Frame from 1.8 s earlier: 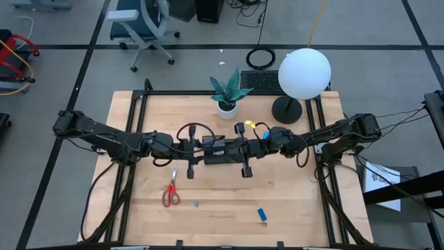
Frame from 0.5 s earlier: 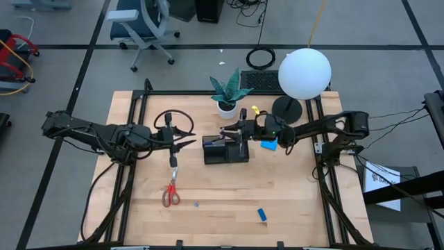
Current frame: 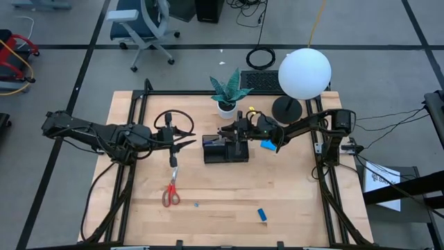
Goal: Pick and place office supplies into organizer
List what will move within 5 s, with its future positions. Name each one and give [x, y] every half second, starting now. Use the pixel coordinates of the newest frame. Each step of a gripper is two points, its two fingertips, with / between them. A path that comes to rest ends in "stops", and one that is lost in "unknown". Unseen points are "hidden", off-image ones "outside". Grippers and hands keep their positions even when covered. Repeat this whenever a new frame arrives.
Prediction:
robot's left gripper: [196, 134]/[196, 139] [196, 135]/[196, 139] [196, 136]/[196, 141] [193, 152]/[192, 157] [189, 182]/[188, 187] [177, 199]/[173, 208] [165, 202]/[161, 211] [165, 199]/[161, 208] [165, 202]/[163, 206] [166, 205]/[165, 205] [176, 201]/[175, 202]
robot's right gripper: [218, 130]/[218, 129] [218, 132]/[219, 123] [220, 133]/[220, 124] [225, 141]/[224, 130] stops

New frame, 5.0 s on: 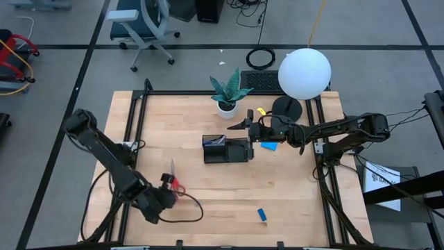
red-handled scissors: [176, 182] [184, 180] [191, 179] [197, 178] [203, 178] [205, 183] [212, 162] [218, 147] [214, 142] [211, 138] [209, 138]
robot's left gripper: [176, 201]/[175, 202] [180, 196]/[180, 197] [188, 194]/[188, 195] [191, 191]/[190, 192] [197, 193]/[196, 194] [196, 191]/[195, 193] [185, 163]/[183, 169] [188, 141]/[188, 147] [192, 122]/[193, 127] stops
robot's right gripper: [227, 138]/[227, 128] [227, 153]/[227, 142] [221, 169]/[218, 158] [207, 178]/[203, 167] [200, 185]/[195, 176] [199, 184]/[199, 183] [204, 171]/[203, 169] [216, 146]/[216, 145] [210, 139]/[210, 138] [207, 137]/[206, 136] [206, 134]/[206, 129]

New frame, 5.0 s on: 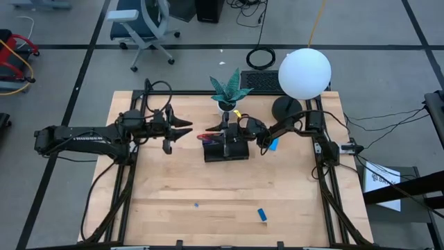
blue sticky note pad: [270, 142] [270, 142] [270, 142] [270, 142] [270, 142] [270, 142] [270, 141] [269, 139] [268, 138] [263, 137] [258, 137]
robot's right gripper: [206, 134]/[206, 129] [207, 143]/[207, 137] [226, 141]/[227, 135] [239, 139]/[239, 134] [256, 146]/[256, 141] [265, 151]/[266, 147] [268, 148]/[269, 144] [267, 149]/[268, 145] [269, 144]/[269, 143] [263, 141]/[263, 141] [257, 139]/[257, 139]

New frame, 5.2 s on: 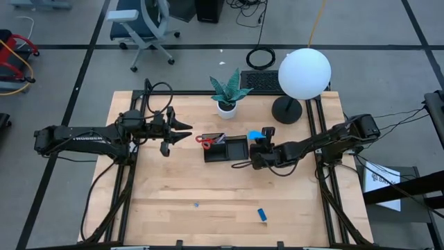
blue sticky note pad: [256, 137] [252, 137] [245, 140] [239, 145] [237, 147] stops
robot's left gripper: [192, 128]/[192, 133] [192, 128]/[192, 133] [192, 128]/[192, 133] [192, 128]/[192, 133] [192, 128]/[192, 133] [192, 128]/[192, 133] [192, 128]/[192, 133] [192, 128]/[192, 133] [192, 128]/[192, 133] [190, 142]/[188, 147] [188, 154]/[186, 159]
robot's right gripper: [255, 138]/[255, 138] [253, 139]/[253, 139] [247, 144]/[247, 144] [241, 150]/[241, 150] [234, 152]/[234, 152] [236, 154]/[236, 154] [236, 156]/[236, 154] [235, 157]/[235, 151] [235, 163]/[235, 155] [235, 166]/[236, 158] [239, 149]/[242, 142]

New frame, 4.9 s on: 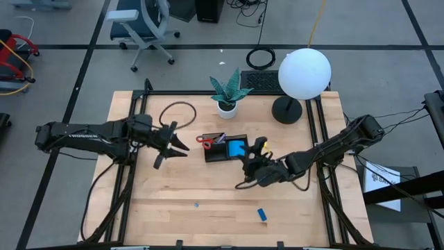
robot's left gripper: [189, 150]/[187, 155] [185, 173]/[183, 178] [194, 189]/[193, 193] [194, 193]/[196, 197] [192, 198]/[195, 202] [195, 204]/[198, 207] [194, 201]/[198, 204] [194, 201]/[197, 205] [195, 207]/[198, 210] [198, 207]/[201, 211] [200, 205]/[203, 209]
robot's right gripper: [237, 155]/[239, 147] [248, 132]/[253, 124] [252, 126]/[256, 119] [252, 125]/[256, 118] [252, 125]/[256, 118] [252, 126]/[257, 118] [251, 128]/[255, 120] [251, 128]/[255, 120] [251, 128]/[255, 121] [249, 132]/[252, 124] [249, 132]/[252, 124]

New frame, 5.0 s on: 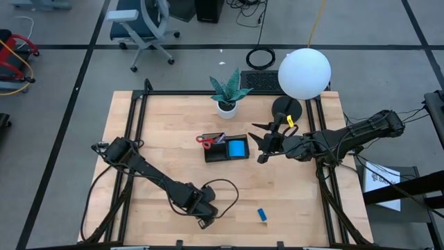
robot's left gripper: [200, 205]/[203, 209] [200, 205]/[198, 209] [207, 201]/[203, 203] [203, 207]/[199, 207] [204, 206]/[200, 206] [205, 205]/[200, 205] [205, 206]/[200, 206] [202, 207]/[200, 207] [206, 196]/[205, 196] [215, 170]/[214, 171] [217, 150]/[216, 150]
robot's right gripper: [249, 132]/[252, 124] [249, 132]/[252, 124] [250, 133]/[253, 125] [247, 142]/[250, 133] stops

